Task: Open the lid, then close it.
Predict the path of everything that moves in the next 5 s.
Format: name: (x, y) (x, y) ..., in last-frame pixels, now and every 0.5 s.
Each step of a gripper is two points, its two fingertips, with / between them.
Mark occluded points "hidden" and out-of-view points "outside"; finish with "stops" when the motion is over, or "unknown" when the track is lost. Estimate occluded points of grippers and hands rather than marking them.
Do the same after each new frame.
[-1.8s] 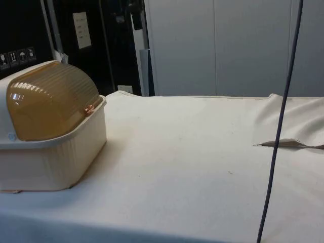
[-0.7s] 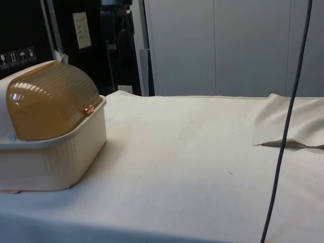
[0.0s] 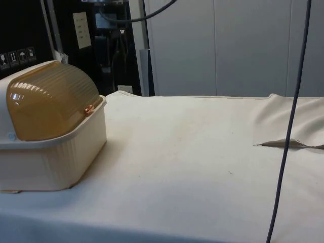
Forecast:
amber translucent lid: (52, 101) (52, 101) (52, 101) (52, 101) (52, 101) (52, 101) (52, 101) (49, 100) (42, 98) (33, 94) (31, 93)
black robot gripper: (107, 79)/(120, 71) (104, 92)/(117, 82) (103, 103)/(115, 91) (101, 107)/(113, 96) (100, 108)/(107, 102) (100, 109)/(103, 107) (96, 112)/(98, 110) (91, 113)/(94, 111) (84, 104)/(87, 102) (75, 92)/(78, 91) (63, 80)/(67, 79)

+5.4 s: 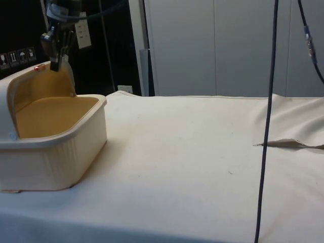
black robot gripper: (54, 71)/(57, 69) (43, 55)/(46, 54) (35, 38)/(39, 38) (31, 21)/(35, 21) (37, 17)/(40, 17) (44, 19)/(50, 19) (40, 18)/(52, 19) (35, 18)/(53, 20) (28, 25)/(48, 27) (18, 39)/(39, 38) (14, 50)/(32, 48)

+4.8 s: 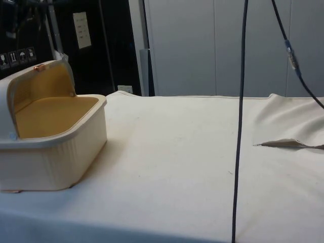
black robot gripper: (13, 48)/(33, 46) (16, 53)/(31, 52) (20, 59)/(28, 57) (24, 63)/(28, 62) (28, 66)/(32, 64) (31, 67)/(35, 65) (30, 66)/(35, 64) (32, 68)/(36, 67) stops

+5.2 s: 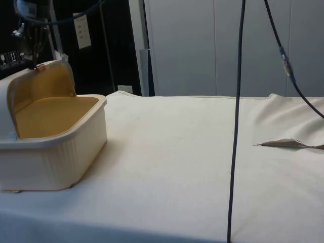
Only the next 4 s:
amber translucent lid: (31, 93) (34, 92) (36, 91) (40, 93) (45, 97) (51, 101) stops
black robot gripper: (30, 69)/(34, 68) (38, 72)/(42, 70) (46, 74)/(50, 72) (58, 81)/(62, 79) (73, 92)/(76, 90) (87, 97)/(90, 95) (102, 97)/(106, 95) (110, 97)/(114, 94) (112, 97)/(117, 93)

